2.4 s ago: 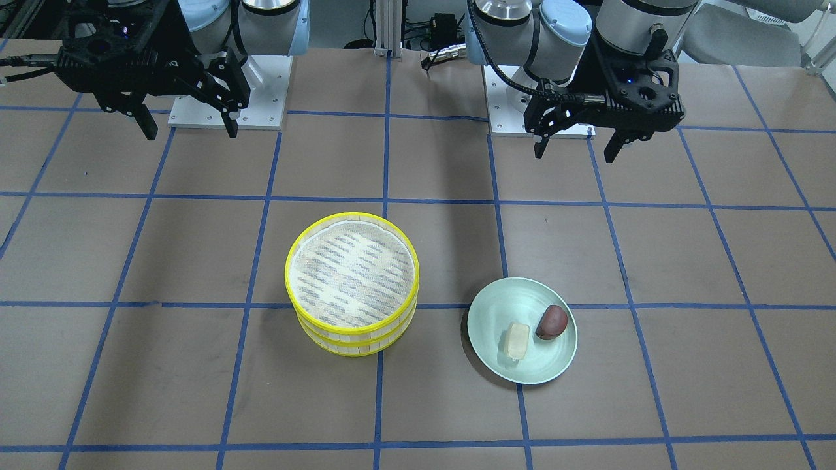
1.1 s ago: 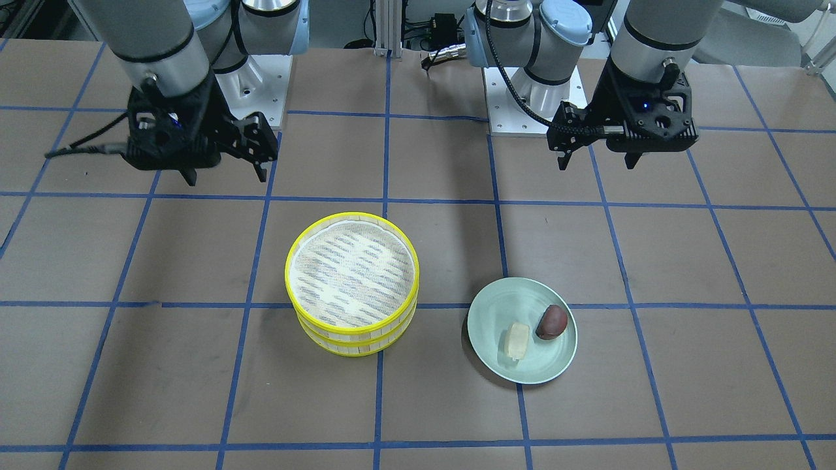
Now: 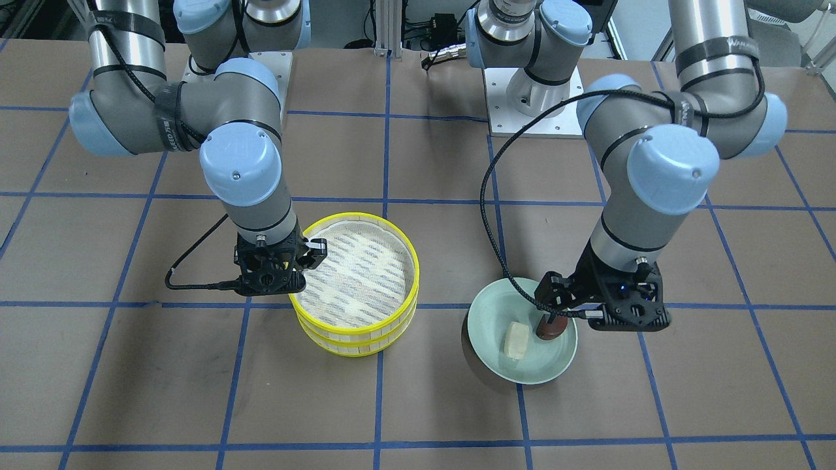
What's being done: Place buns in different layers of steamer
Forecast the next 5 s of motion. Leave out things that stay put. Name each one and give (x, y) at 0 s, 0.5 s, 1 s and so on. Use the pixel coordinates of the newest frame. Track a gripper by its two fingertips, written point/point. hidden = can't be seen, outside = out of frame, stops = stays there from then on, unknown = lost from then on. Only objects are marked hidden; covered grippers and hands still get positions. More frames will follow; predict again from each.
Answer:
yellow-rimmed steamer layer: (353, 278) (322, 235) (294, 194) (264, 166) (204, 172) (174, 175) stops
white bun: (517, 341) (517, 341) (517, 341) (517, 341) (517, 341) (509, 340) (493, 339) (448, 322) (378, 292) stops
robot's left gripper: (607, 316)/(551, 316) (575, 347)/(523, 345) (545, 349)/(495, 344) (539, 342)/(491, 336) (536, 341)/(491, 336) (522, 345)/(512, 344) (521, 347)/(515, 346) (433, 319)/(429, 318) (373, 289)/(369, 289) (381, 283)/(347, 281) (390, 281)/(338, 278)
robot's right gripper: (304, 271)/(281, 273) (267, 251)/(263, 251) (208, 176)/(203, 176) (191, 158)/(186, 158) (107, 170)/(102, 170) (90, 170)/(85, 171) (91, 170)/(85, 170) (91, 170)/(86, 170) (92, 170)/(86, 170) stops

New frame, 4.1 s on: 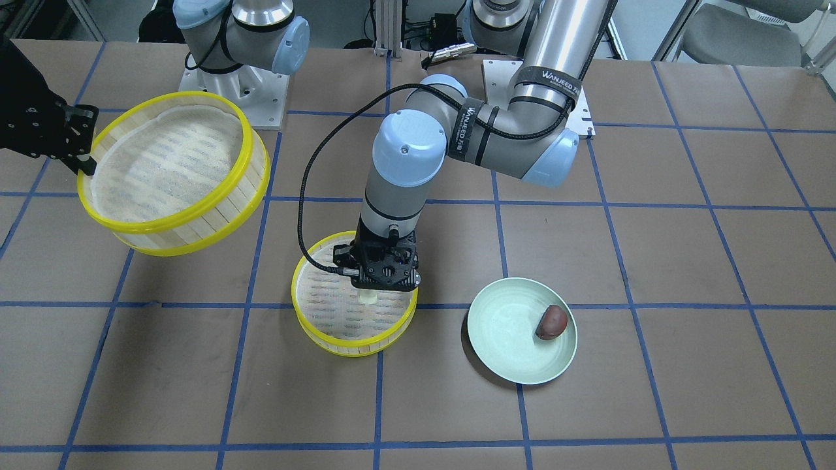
yellow-rimmed steamer layer: (174, 174) (174, 177) (175, 180) (204, 200) (264, 241) (320, 264) (354, 276) stops
robot's left gripper: (371, 287)/(366, 287) (385, 283)/(344, 280) (390, 281)/(338, 278) (405, 287)/(352, 284) (500, 323)/(447, 321) (574, 331)/(520, 323) (571, 328)/(523, 312) (563, 328)/(518, 310) (548, 326)/(530, 319) (548, 333)/(539, 330) (531, 323)/(523, 321)
robot's right gripper: (92, 170)/(86, 170) (95, 168)/(89, 169) (97, 169)/(92, 170) (92, 195)/(87, 195) (173, 238)/(168, 238) (272, 262)/(267, 262) (289, 278)/(284, 278) (289, 277)/(285, 277) (288, 274)/(283, 274) (301, 261)/(265, 263) (291, 167)/(223, 171)

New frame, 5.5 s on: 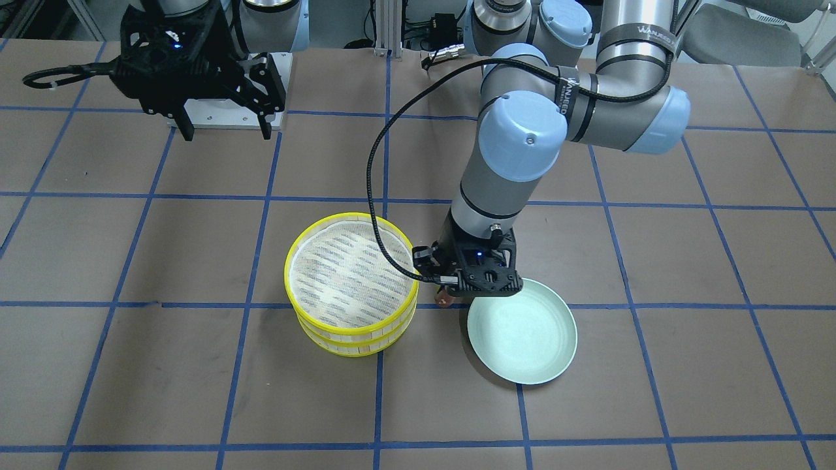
brown bun: (447, 290) (397, 270) (377, 265) (379, 269) stops
robot's left gripper: (447, 289)/(440, 289) (380, 264)/(372, 265) (384, 254)/(343, 257) (404, 251)/(352, 254) (496, 245)/(438, 245) (568, 206)/(505, 204) (585, 170)/(521, 165) (587, 164)/(522, 158) stops
robot's right gripper: (265, 136)/(194, 138) (231, 141)/(160, 140) stops

